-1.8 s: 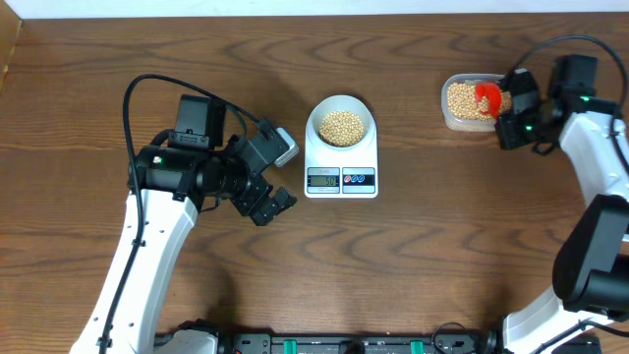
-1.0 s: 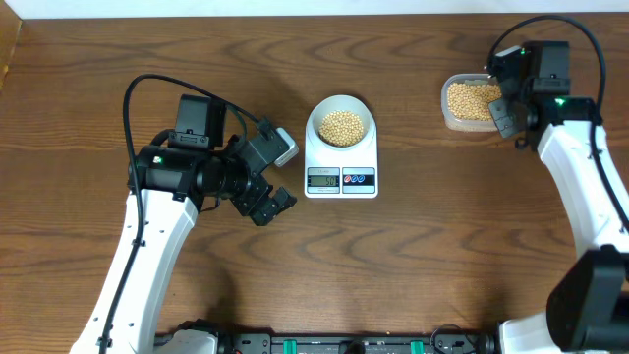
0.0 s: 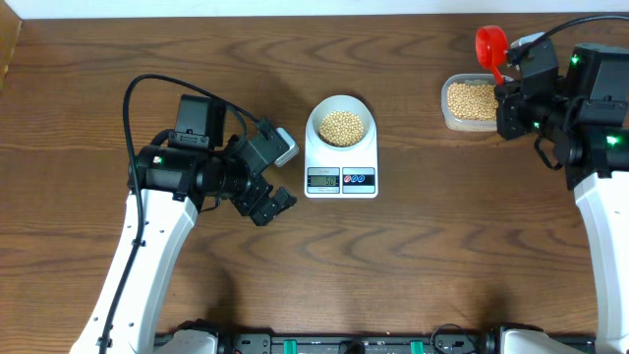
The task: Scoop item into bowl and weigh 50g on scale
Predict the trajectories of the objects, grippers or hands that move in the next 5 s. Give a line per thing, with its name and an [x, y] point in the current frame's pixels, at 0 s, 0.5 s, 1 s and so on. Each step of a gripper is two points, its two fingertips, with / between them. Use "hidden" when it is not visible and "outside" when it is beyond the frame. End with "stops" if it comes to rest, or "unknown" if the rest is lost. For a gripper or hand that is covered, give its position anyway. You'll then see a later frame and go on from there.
red measuring scoop: [496, 58] [518, 78] [528, 97] [495, 106] [486, 109] [480, 132] [473, 146] [469, 164] [466, 178] [462, 188] [463, 194]
robot's right gripper: [497, 91]/[497, 91] [491, 104]/[491, 104] [530, 141]/[530, 141] [494, 141]/[494, 141] [494, 142]/[494, 142] [482, 168]/[482, 168] [475, 175]/[475, 175] [473, 189]/[473, 189] [463, 209]/[463, 209] [462, 212]/[462, 212] [460, 214]/[460, 214]

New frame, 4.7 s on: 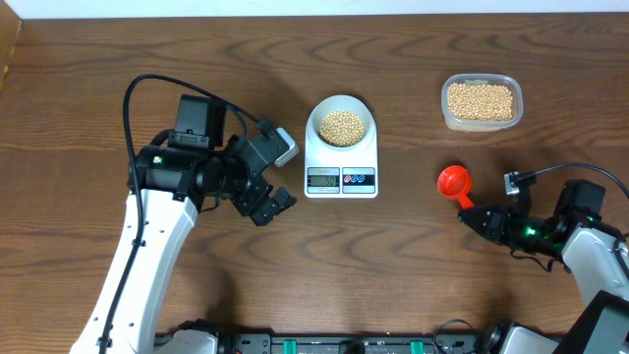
red measuring scoop: [461, 192] [465, 195] [468, 198] [470, 198] [472, 198] [473, 198] [474, 198] [481, 200] stops
robot's right gripper: [460, 214]/[460, 214] [463, 216]/[463, 216] [466, 220]/[466, 220] [468, 219]/[468, 219] [470, 220]/[470, 220] [471, 220]/[471, 220] [470, 221]/[473, 224] [475, 219]/[492, 235] [476, 203]/[509, 223] [484, 193]/[519, 211] [496, 175]/[534, 191]

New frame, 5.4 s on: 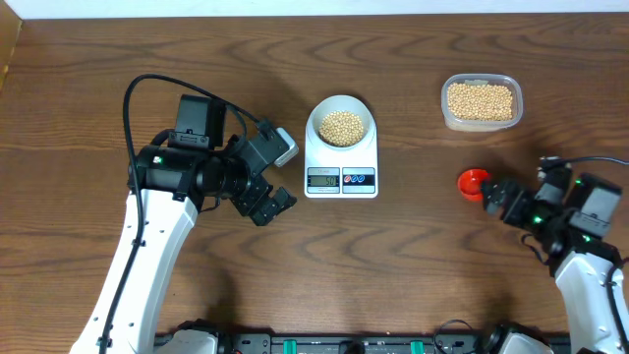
robot's right gripper: [482, 183]/[520, 198] [461, 196]/[503, 204] [481, 199]/[527, 213] [477, 184]/[522, 196] [468, 158]/[511, 162] [465, 139]/[506, 138] [467, 136]/[507, 136] [481, 130]/[522, 132] [515, 125]/[560, 127] [524, 134]/[575, 127] [501, 166]/[547, 161]

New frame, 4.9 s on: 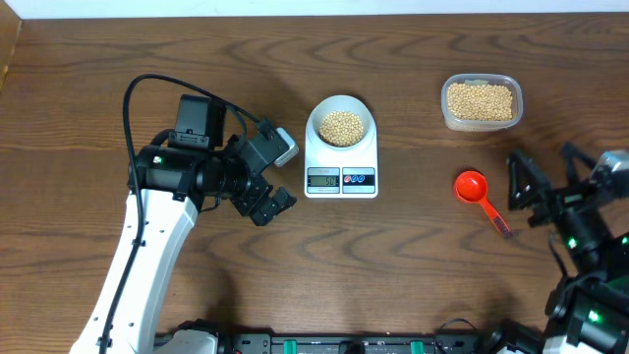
robot's right gripper: [510, 155]/[559, 148] [483, 199]/[538, 188] [474, 209]/[529, 196] [461, 207]/[514, 190] [458, 204]/[510, 186] [456, 202]/[509, 185] [456, 204]/[509, 189] [458, 204]/[513, 191] stops

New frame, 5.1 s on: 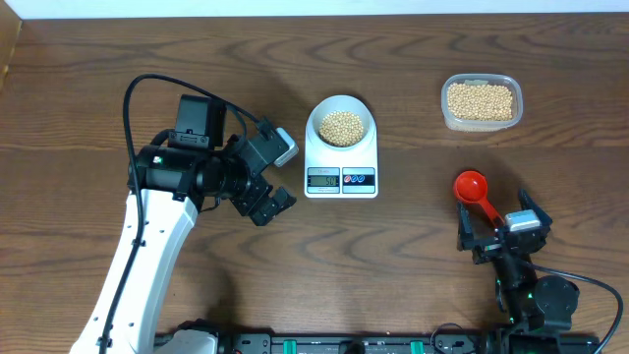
robot's left gripper: [264, 163]/[292, 201] [264, 163]/[292, 201] [264, 163]/[292, 201] [264, 163]/[292, 201] [264, 163]/[292, 201] [264, 163]/[292, 201] [264, 163]/[292, 201] [264, 163]/[292, 201] [268, 151]/[296, 190] [265, 135]/[299, 174] [251, 156]/[294, 188]
robot's right gripper: [460, 203]/[516, 191] [460, 203]/[516, 191] [466, 201]/[523, 192] [480, 196]/[537, 197] stops

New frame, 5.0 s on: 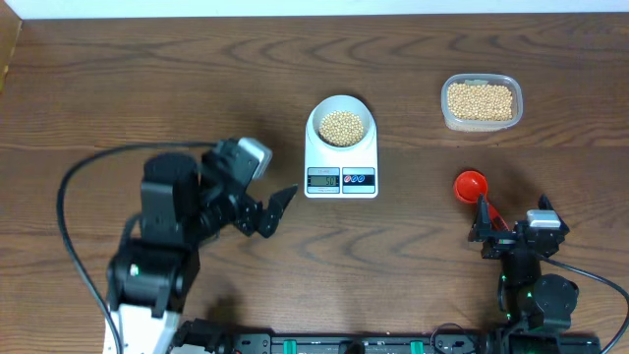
robot's left gripper: [251, 156]/[294, 188] [231, 185]/[277, 206] [228, 196]/[275, 216] [218, 198]/[266, 215] [209, 202]/[258, 216] [190, 199]/[241, 204] [177, 201]/[228, 199] [171, 202]/[222, 198] stops

